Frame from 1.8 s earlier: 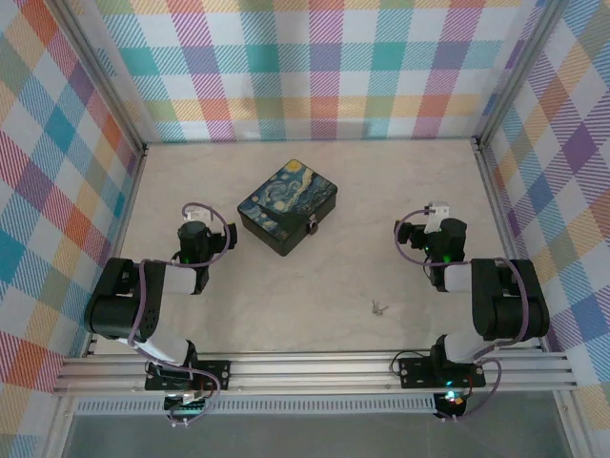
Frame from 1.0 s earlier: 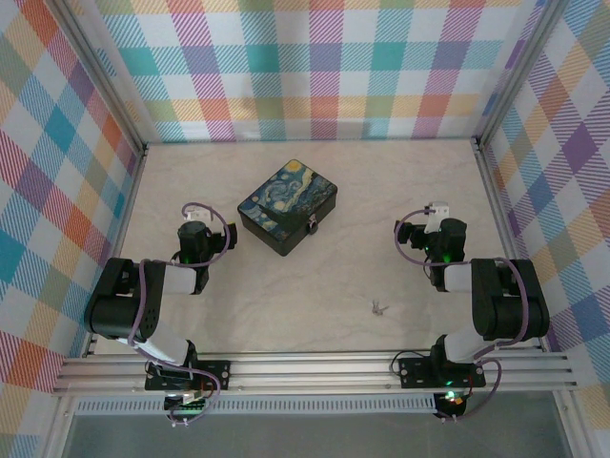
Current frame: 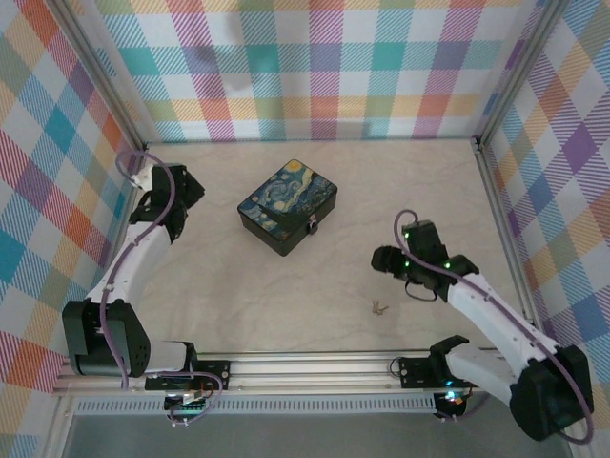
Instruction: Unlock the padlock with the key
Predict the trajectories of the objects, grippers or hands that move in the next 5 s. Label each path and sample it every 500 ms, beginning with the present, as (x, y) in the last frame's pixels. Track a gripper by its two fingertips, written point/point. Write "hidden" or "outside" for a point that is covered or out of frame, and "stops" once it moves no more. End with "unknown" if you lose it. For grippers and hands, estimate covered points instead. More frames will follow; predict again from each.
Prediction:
small keys on a ring: (378, 308) (378, 308) (378, 308) (378, 308) hidden hidden hidden (376, 306) hidden hidden (317, 257)
robot's left gripper: (161, 208)/(188, 185) (192, 252)/(226, 236) (204, 253)/(236, 240) (216, 255)/(248, 246) (244, 258)/(277, 255) (268, 262)/(300, 260) (267, 258)/(300, 256) (265, 255)/(298, 253) (264, 254)/(298, 252) (278, 257)/(304, 254) (299, 254)/(313, 252)
robot's right gripper: (377, 259)/(397, 266) (375, 302)/(391, 307) (376, 306)/(388, 311) (377, 307)/(385, 311) (372, 298)/(373, 298) (363, 289)/(370, 290) (366, 301)/(377, 303) (371, 301)/(375, 302) (361, 286)/(362, 286) (340, 272)/(340, 272) (322, 258)/(322, 258)

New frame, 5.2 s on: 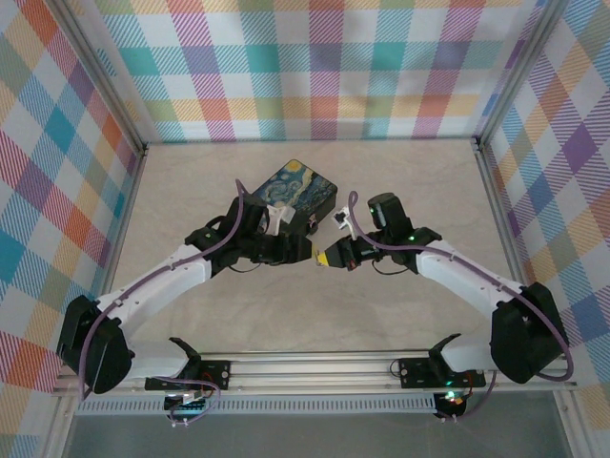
small keys on a ring: (317, 257) (314, 255) (311, 254) (307, 255) (303, 255) (296, 257) (292, 256) (291, 254) (291, 252) (298, 260) (302, 262)
robot's left gripper: (301, 255)/(314, 252) (305, 250)/(313, 248) (305, 250)/(310, 248) (305, 247)/(307, 247) (301, 246)/(301, 246) (289, 242)/(289, 242) (285, 243)/(285, 243) (286, 243)/(287, 243) (287, 243)/(287, 242) (275, 238)/(289, 231) (283, 241)/(293, 240)
robot's right gripper: (320, 259)/(320, 259) (316, 258)/(316, 258) (314, 257)/(314, 257) (310, 254)/(310, 254) (308, 249)/(312, 248) (309, 257)/(315, 251) (295, 264)/(305, 254) (288, 254)/(295, 247) (294, 249)/(295, 248) (301, 256)/(302, 255) (303, 262)/(303, 262)

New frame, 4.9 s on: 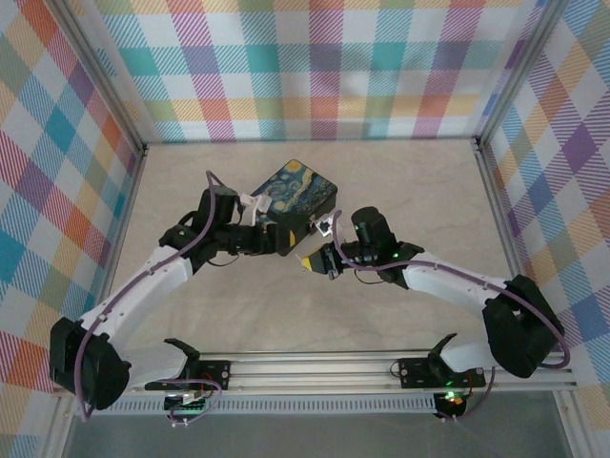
small keys on a ring: (302, 262) (302, 262) (302, 258) (301, 254) (302, 250) (304, 246) (305, 243) (304, 245) (303, 248) (304, 245) (306, 242)
robot's left gripper: (283, 242)/(294, 240) (288, 243)/(296, 243) (294, 245)/(299, 245) (296, 244)/(298, 244) (301, 239)/(301, 239) (300, 235)/(300, 235) (302, 232)/(302, 232) (302, 232)/(302, 232) (300, 231)/(300, 231) stops
robot's right gripper: (304, 262)/(304, 261) (303, 256)/(303, 256) (300, 253)/(300, 253) (300, 249)/(301, 249) (302, 247)/(304, 245) (308, 244)/(312, 244) (306, 239)/(310, 241) stops

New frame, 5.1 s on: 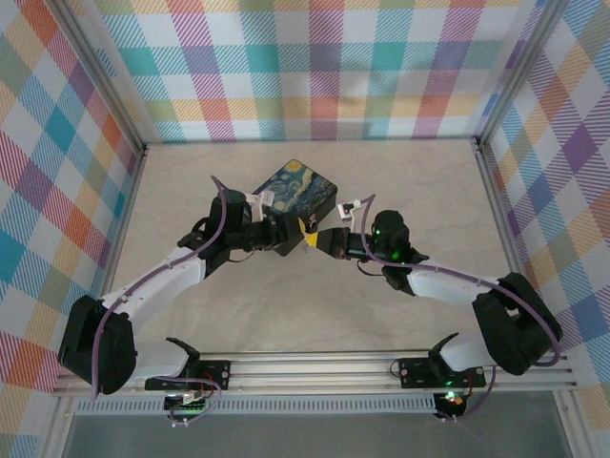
Starry Night tin box: (288, 207) (288, 207) (287, 205) (277, 195) (274, 192) (274, 191) (274, 192) (284, 202) (292, 214) (298, 225) (301, 231)
small dark padlock: (313, 226) hidden hidden hidden hidden hidden hidden hidden hidden (303, 239) (309, 253)
small keys on a ring: (306, 241) (341, 241) (362, 241) (361, 247) (359, 246) (356, 247) (348, 254) (336, 261) (326, 257) (322, 251) (337, 252)
robot's left gripper: (292, 234)/(304, 227) (286, 245)/(308, 234) (300, 244)/(325, 236) (281, 227)/(306, 221) (280, 228)/(299, 225) (281, 226)/(292, 225) (282, 226)/(290, 225) (287, 226)/(295, 225) (297, 232)/(304, 228) (302, 234)/(306, 231) (292, 233)/(303, 227)
robot's right gripper: (308, 239)/(309, 239) (338, 247)/(338, 247) (365, 242)/(365, 242) (365, 248)/(365, 248) (363, 245)/(363, 245) (360, 245)/(360, 245) (351, 253)/(352, 253) (339, 263)/(340, 263) (327, 257)/(328, 257) (321, 252)/(321, 252) (325, 255)/(325, 255)

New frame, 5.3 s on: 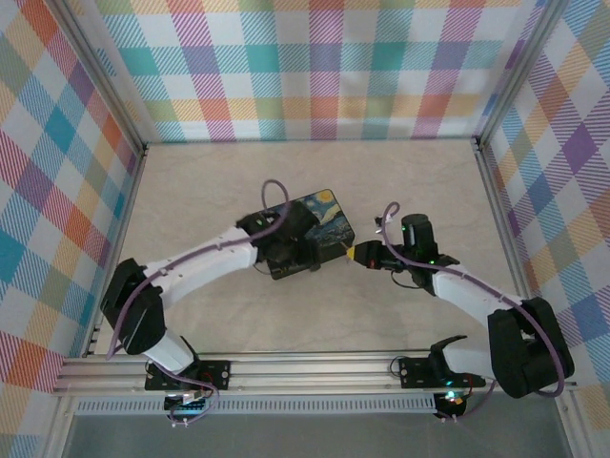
Starry Night tin box: (303, 234) (302, 233) (302, 229) (301, 226) (297, 239) (293, 251) (290, 261) (289, 257) (288, 253) (288, 251) (304, 245)
small dark padlock: (314, 262) hidden hidden hidden hidden hidden (288, 269) (287, 256) (285, 244) (284, 239) (301, 233)
small keys on a ring: (347, 252) (362, 252) (364, 253) (364, 254) (358, 251) (353, 248) (347, 247) (344, 251) (341, 254) (329, 257) (321, 255)
robot's left gripper: (287, 264)/(313, 258) (303, 266)/(327, 264) (305, 262)/(322, 259) (305, 258)/(314, 257) (296, 257)/(304, 256) (284, 259)/(293, 259) (284, 276)/(293, 275) (276, 265)/(293, 263) (259, 251)/(285, 248) (227, 268)/(251, 270) (249, 266)/(271, 268)
robot's right gripper: (349, 253)/(349, 253) (364, 252)/(365, 252) (365, 253)/(366, 253) (366, 253)/(366, 253) (367, 257)/(367, 257) (364, 244)/(364, 244) (349, 247)/(350, 247) (348, 246)/(349, 246) (346, 253)/(347, 253) (331, 258)/(332, 258) (324, 255)/(325, 255)

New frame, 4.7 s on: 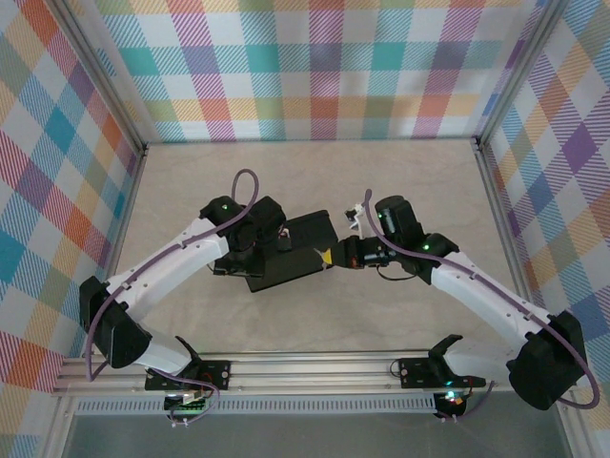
Starry Night tin box: (288, 251) (315, 240) (326, 234) (328, 233) (329, 233) (330, 233) (330, 233) (330, 233) (332, 236) stops
small dark padlock: (284, 239) (312, 229) (324, 222) (327, 221) (329, 221) (332, 221) (332, 221) (332, 220) (334, 223) (337, 225) (338, 226)
small keys on a ring: (321, 258) (321, 253) (343, 239) (347, 243) (347, 244) (345, 245) (342, 246) (340, 246) (344, 245) (350, 246) (353, 247)
robot's left gripper: (229, 271)/(252, 273) (271, 263)/(293, 263) (292, 232)/(315, 231) (309, 217)/(331, 216) (319, 218)/(340, 216) (318, 210)/(340, 209) (305, 190)/(324, 200) (288, 205)/(306, 207) (295, 220)/(311, 220) (296, 227)/(313, 231) (318, 191)/(328, 207)
robot's right gripper: (326, 257)/(326, 257) (325, 251)/(325, 251) (348, 235)/(348, 235) (350, 244)/(350, 244) (350, 244)/(350, 244) (351, 245)/(351, 245) (346, 246)/(347, 246) (343, 244)/(343, 244) (348, 243)/(348, 243) (353, 243)/(353, 243) (357, 247)/(357, 248)

